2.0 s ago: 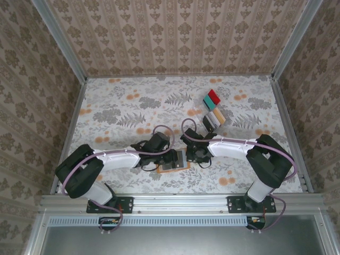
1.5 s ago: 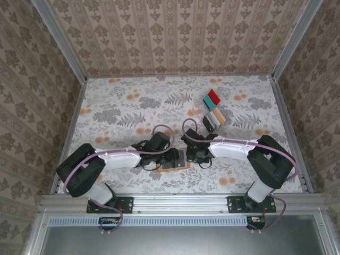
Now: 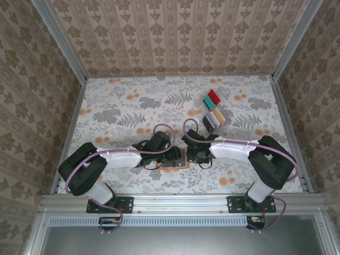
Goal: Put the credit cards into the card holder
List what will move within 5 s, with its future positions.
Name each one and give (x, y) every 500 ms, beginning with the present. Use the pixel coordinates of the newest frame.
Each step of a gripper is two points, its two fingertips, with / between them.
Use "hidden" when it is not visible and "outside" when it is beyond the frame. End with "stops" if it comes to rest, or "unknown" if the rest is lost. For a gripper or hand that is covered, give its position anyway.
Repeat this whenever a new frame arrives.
clear tray of cards: (212, 112) (212, 112) (212, 112) (212, 112) (212, 112) (211, 112) (208, 112) (205, 113) stops
white patterned credit card: (213, 120) (213, 120) (213, 120) (213, 120) (213, 120) (212, 120) (209, 121) (205, 121) hidden hidden hidden
gold credit card with black stripe: (218, 116) (218, 116) (218, 116) (218, 116) (218, 116) (218, 117) (214, 118) (210, 119) (210, 120) (210, 120) hidden
robot's left gripper: (174, 157)/(180, 155) (173, 157)/(179, 154) (171, 154)/(177, 151) (168, 151)/(176, 149) (163, 146)/(175, 143) (161, 140)/(174, 136) (162, 139)/(175, 135) (163, 139)/(175, 135) (160, 141)/(173, 137) (156, 142)/(169, 137) (154, 142)/(167, 137)
robot's right gripper: (192, 159)/(194, 159) (191, 159)/(194, 159) (189, 152)/(195, 153) (201, 133)/(210, 135) (227, 104)/(239, 110) (229, 101)/(239, 109) (216, 106)/(224, 113) (207, 115)/(216, 120) (206, 112)/(214, 112) (200, 121)/(206, 119) (202, 123)/(208, 120)

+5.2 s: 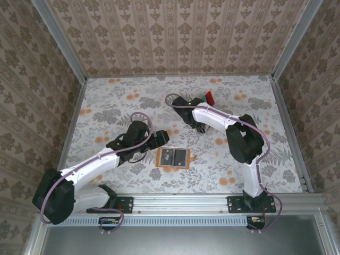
white patterned credit card: hidden hidden hidden (205, 123) (205, 123) (205, 123) (204, 122) (202, 121) (196, 138) (191, 152) (188, 155)
robot's left gripper: (154, 142)/(167, 137) (154, 142)/(167, 137) (154, 142)/(167, 137) (155, 143)/(167, 138) (155, 143)/(167, 138) (155, 144)/(168, 139) (155, 144)/(168, 139) (155, 144)/(168, 139) (154, 146)/(167, 141) (150, 155)/(163, 150) (151, 157)/(163, 153)
robot's right gripper: (203, 122)/(209, 119) (206, 120)/(209, 118) (208, 118)/(208, 118) (205, 121)/(205, 121) (203, 122)/(205, 121) (203, 122)/(205, 122) (204, 121)/(205, 121) (207, 119)/(207, 119) (201, 135)/(201, 135) (191, 152)/(191, 152) (192, 155)/(192, 155)

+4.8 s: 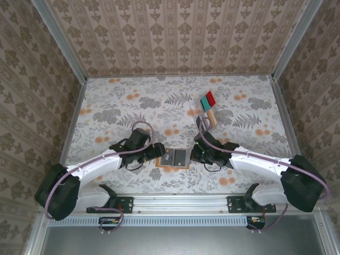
white patterned credit card: (189, 156) (186, 154) (183, 151) (180, 149) (178, 151) (179, 153) (179, 155) (178, 156) (176, 156) (175, 156) (173, 155)
robot's left gripper: (150, 156)/(163, 151) (152, 159)/(164, 155) (156, 159)/(164, 156) (159, 158)/(167, 156) (158, 152)/(168, 149) (156, 152)/(167, 149) (157, 156)/(166, 154) (159, 158)/(165, 157) stops
robot's right gripper: (193, 155)/(193, 155) (192, 155)/(192, 155) (188, 153)/(188, 153) (184, 148)/(184, 149) (181, 149)/(182, 149) (181, 150)/(182, 150) (182, 151)/(182, 152) (182, 155)/(182, 155) (180, 154)/(181, 154) stops

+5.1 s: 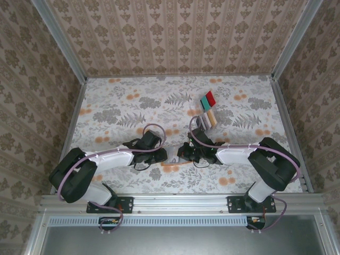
robot's left gripper: (160, 158)/(165, 157) (160, 158)/(165, 156) (160, 158)/(165, 156) (160, 157)/(165, 156) (160, 157)/(164, 156) (159, 154)/(165, 152) (166, 144)/(173, 142) (168, 145)/(176, 143) stops
robot's right gripper: (178, 155)/(178, 155) (176, 155)/(177, 155) (173, 156)/(174, 157) (174, 157)/(176, 157) (171, 156)/(174, 156) (178, 142)/(186, 142) (207, 121)/(213, 120) (210, 117)/(216, 115) (212, 116)/(217, 114) (215, 114)/(218, 113) (216, 113)/(216, 112)

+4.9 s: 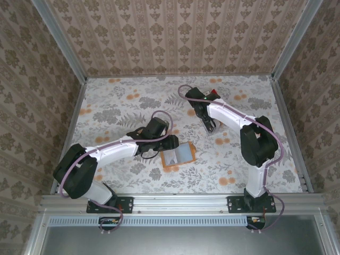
gold credit card with black stripe: hidden hidden hidden hidden hidden (175, 133) (168, 138) (162, 142) (159, 147) (164, 152) (171, 154)
robot's left gripper: (169, 145)/(177, 144) (169, 145)/(177, 143) (168, 141)/(176, 139) (169, 135)/(176, 131) (177, 131)/(178, 130) (170, 131)/(170, 131) (163, 137)/(163, 137) (155, 139)/(155, 139) (155, 144)/(155, 144) (159, 151)/(159, 151) (168, 153)/(168, 153)
robot's right gripper: (216, 113)/(217, 112) (216, 112)/(217, 111) (212, 116)/(212, 116) (190, 129)/(191, 129) (184, 129)/(185, 129) (187, 129)/(194, 135) (178, 104)/(185, 113) (174, 101)/(183, 112) (172, 108)/(181, 118) (181, 127)/(190, 132) (183, 143)/(191, 144)

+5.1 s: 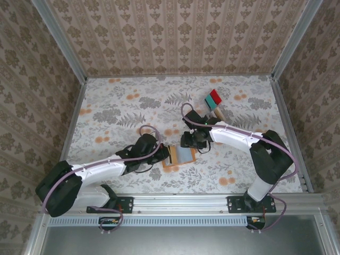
white patterned credit card: (170, 157) (170, 157) (170, 157) (170, 157) (171, 156) (173, 156) (174, 155) (176, 155) stops
gold credit card with black stripe: (173, 154) (173, 154) (174, 154) (175, 154) (177, 154) (180, 154) (181, 154) (182, 154) (186, 153) (189, 153) (192, 154)
robot's left gripper: (168, 152)/(168, 152) (169, 151)/(169, 151) (170, 152)/(170, 152) (171, 151)/(171, 151) (173, 151)/(173, 151) (177, 151)/(177, 151) (177, 151)/(177, 151) (178, 151)/(178, 151) (180, 151)/(180, 151) (183, 151)/(184, 151) (185, 152)/(189, 152)
robot's right gripper: (184, 145)/(192, 146) (191, 147)/(201, 147) (196, 150)/(207, 150) (197, 150)/(199, 150) (198, 153)/(198, 153) (197, 153)/(199, 153) (200, 144)/(205, 145) (197, 152)/(199, 152) stops

